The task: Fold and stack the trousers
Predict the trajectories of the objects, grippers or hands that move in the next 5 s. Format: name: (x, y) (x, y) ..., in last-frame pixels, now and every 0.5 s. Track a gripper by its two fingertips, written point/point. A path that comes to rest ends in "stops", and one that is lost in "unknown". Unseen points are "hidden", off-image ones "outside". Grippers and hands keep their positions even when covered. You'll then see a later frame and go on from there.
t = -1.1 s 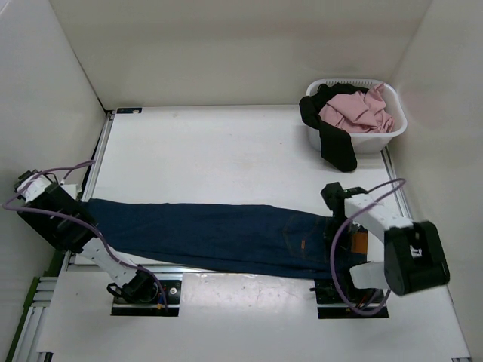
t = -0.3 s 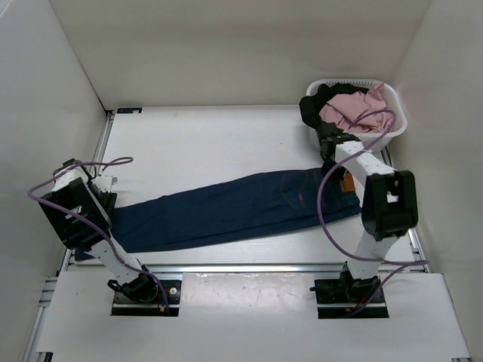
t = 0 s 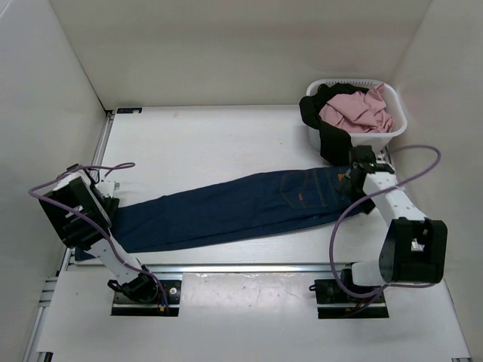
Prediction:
dark blue jeans: (232, 211) (232, 211) (235, 210) (237, 211) (229, 215) (220, 218) (212, 220) (207, 224) (207, 226) (208, 225) (238, 219)
robot's left gripper: (99, 232)/(113, 232) (99, 233)/(114, 234) (104, 230)/(118, 232) (120, 213)/(133, 216) (122, 211)/(136, 215) (121, 213)/(135, 217) (119, 214)/(134, 219) (116, 217)/(131, 222) (105, 226)/(122, 231) (105, 229)/(122, 233) (109, 220)/(126, 224)
robot's right gripper: (343, 195)/(362, 210) (344, 200)/(358, 218) (349, 203)/(349, 203) (380, 187)/(381, 188) (260, 195)/(261, 195) (244, 191)/(245, 191) (212, 216)/(213, 215) (193, 240)/(202, 227) (259, 196)/(284, 194) (271, 209)/(284, 212) (299, 205)/(299, 205)

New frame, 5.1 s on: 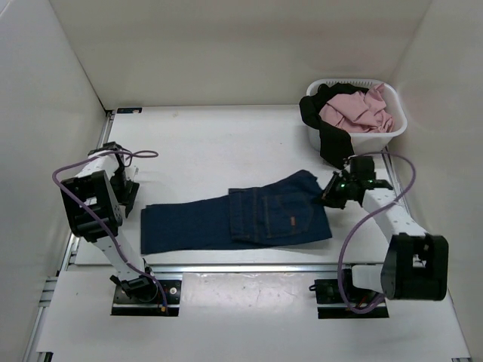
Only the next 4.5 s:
dark blue jeans: (244, 217) (312, 195) (288, 204) (277, 208) (275, 209) (275, 209) (255, 203) (243, 200) stops
robot's left gripper: (109, 214)/(127, 217) (110, 213)/(128, 215) (108, 217)/(126, 219) (105, 218)/(123, 220) (166, 154)/(181, 164) (233, 171)/(243, 181) (225, 172)/(225, 172) (200, 163)/(210, 170) (161, 136)/(182, 147) (119, 211)/(144, 214)
robot's right gripper: (314, 200)/(314, 200) (326, 161)/(326, 161) (258, 192)/(258, 192) (226, 189)/(245, 187) (308, 203)/(331, 213) (311, 210)/(329, 220) (303, 214)/(303, 214) (275, 207)/(288, 216) (301, 188)/(324, 197) (340, 187)/(365, 200)

